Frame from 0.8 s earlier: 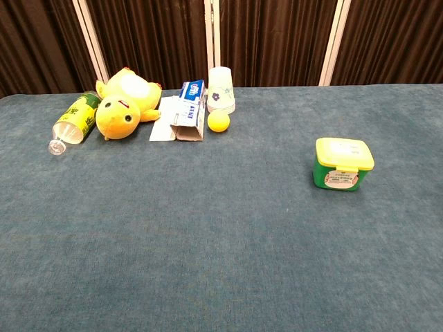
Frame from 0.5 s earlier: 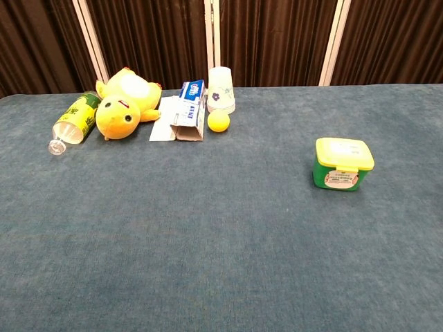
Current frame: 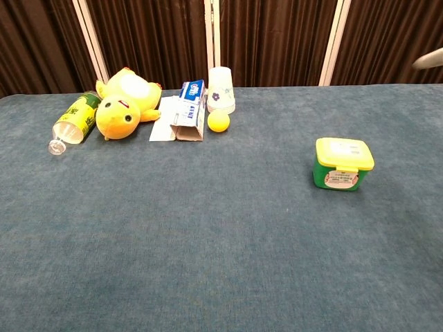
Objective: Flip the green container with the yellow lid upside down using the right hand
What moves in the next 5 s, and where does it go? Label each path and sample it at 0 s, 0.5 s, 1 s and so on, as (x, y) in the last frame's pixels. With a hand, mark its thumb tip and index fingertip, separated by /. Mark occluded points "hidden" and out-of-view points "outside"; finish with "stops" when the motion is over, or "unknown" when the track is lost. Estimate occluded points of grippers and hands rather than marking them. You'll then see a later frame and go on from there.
green container with yellow lid: (342, 163) (342, 163) (342, 163) (344, 160) (329, 151) (308, 160) (309, 179) (324, 193) (327, 196) (327, 196) (327, 192)
five-fingered robot hand: (442, 142)/(413, 66) (355, 167)/(293, 105) (341, 180)/(280, 140) (342, 175)/(306, 150) (327, 164)/(301, 141) (307, 171)/(285, 140) (309, 188)/(281, 144) (338, 193)/(291, 133) (351, 204)/(277, 155) (346, 218)/(262, 185) (330, 219)/(274, 199)

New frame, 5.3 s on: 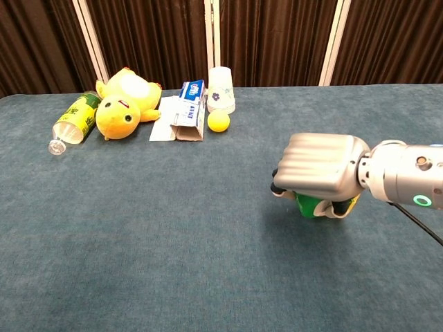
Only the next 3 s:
green container with yellow lid: (325, 185) (304, 182) (293, 175) (309, 196) (337, 210) (333, 215) (333, 215)
five-fingered robot hand: (321, 212)/(293, 198) (292, 201)/(272, 179) (278, 184)/(266, 158) (296, 204)/(276, 172) (345, 208)/(289, 145) (394, 204)/(323, 123) outside

